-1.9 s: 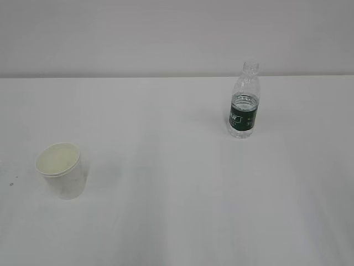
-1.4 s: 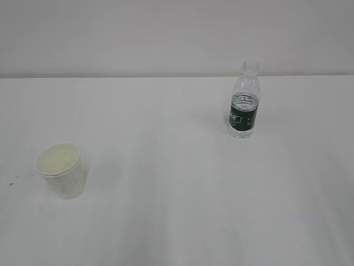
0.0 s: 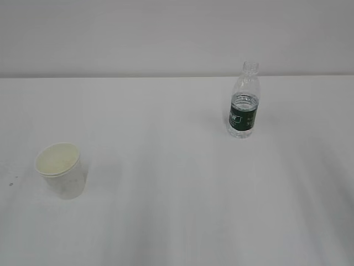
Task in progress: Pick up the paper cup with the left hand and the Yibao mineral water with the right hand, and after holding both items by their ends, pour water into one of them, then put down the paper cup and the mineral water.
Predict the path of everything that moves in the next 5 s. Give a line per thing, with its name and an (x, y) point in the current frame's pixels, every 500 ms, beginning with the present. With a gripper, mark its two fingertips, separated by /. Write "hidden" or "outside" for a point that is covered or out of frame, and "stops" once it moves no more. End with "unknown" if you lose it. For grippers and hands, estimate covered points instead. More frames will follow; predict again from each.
robot's right gripper: outside outside outside (346, 89)/outside (308, 95)/(340, 88) (300, 102)/(331, 95) (282, 115)/(309, 107) (268, 119)/(293, 111) (260, 123)/(284, 115) (257, 127)/(280, 120) (256, 127)/(279, 120)

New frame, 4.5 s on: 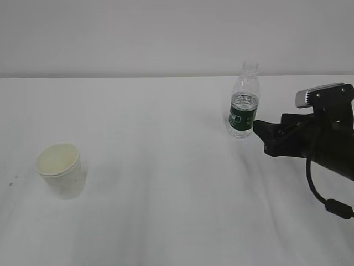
robot's right gripper: (257, 127)/(280, 120) (256, 126)/(279, 120) (255, 125)/(279, 118) (256, 124)/(280, 117) (256, 133)/(279, 126) (255, 135)/(278, 128) (253, 131)/(275, 125) (248, 134)/(270, 128) (245, 125)/(267, 119) (241, 132)/(262, 126) (239, 126)/(262, 119)

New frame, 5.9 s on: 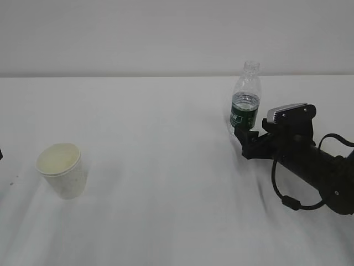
robot's left gripper: outside outside outside/(12, 161) outside/(19, 167) outside/(15, 168) outside/(15, 167) outside/(14, 167) outside/(14, 167) outside/(14, 167) outside/(17, 172) (9, 193)/(29, 195)
robot's right gripper: (238, 130)/(262, 123) (237, 128)/(261, 122) (237, 125)/(261, 119) (236, 118)/(260, 112) (234, 116)/(258, 110) (232, 119)/(255, 114) (231, 116)/(255, 111) (231, 114)/(254, 109) stops

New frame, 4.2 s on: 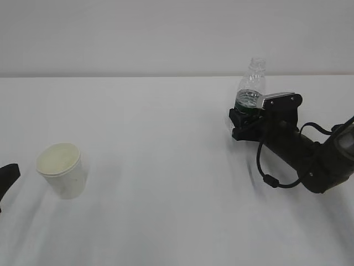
clear water bottle with green label: (249, 98) (249, 98) (249, 98) (249, 98) (249, 98) (249, 98) (249, 98) (246, 99) (241, 100) (240, 106) (244, 107)
robot's left gripper: outside/(14, 167) (2, 175)/(22, 177) (15, 200)/(34, 206) (13, 199)/(40, 208) (1, 197)/(30, 202) (20, 195)/(46, 209) (27, 190)/(52, 204) (33, 193)/(57, 206) stops
robot's right gripper: (233, 113)/(252, 109) (233, 113)/(252, 109) (233, 113)/(252, 109) (233, 113)/(252, 109) (233, 113)/(252, 109) (233, 113)/(252, 109) (233, 113)/(252, 109) (230, 115)/(249, 109) (227, 117)/(245, 111) (226, 117)/(243, 108) (229, 126)/(247, 116)

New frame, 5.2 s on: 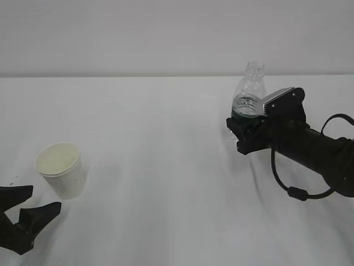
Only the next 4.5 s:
clear water bottle with green label: (247, 105) (248, 109) (252, 107) (257, 100) (260, 96) stops
white paper cup: (62, 170) (62, 170) (62, 170) (62, 170) (62, 170) (62, 170) (62, 170) (65, 166) (69, 161) (76, 158)
robot's left gripper: (34, 193)/(56, 206) (34, 193)/(56, 206) (34, 193)/(56, 206) (34, 193)/(56, 206) (38, 190)/(60, 203) (43, 181)/(65, 193) (46, 179)/(67, 191) (51, 177)/(72, 187) (60, 164)/(79, 173) (66, 162)/(85, 172)
robot's right gripper: (230, 122)/(249, 112) (232, 126)/(249, 116) (236, 121)/(253, 111) (240, 121)/(257, 111) (242, 116)/(260, 106) stops

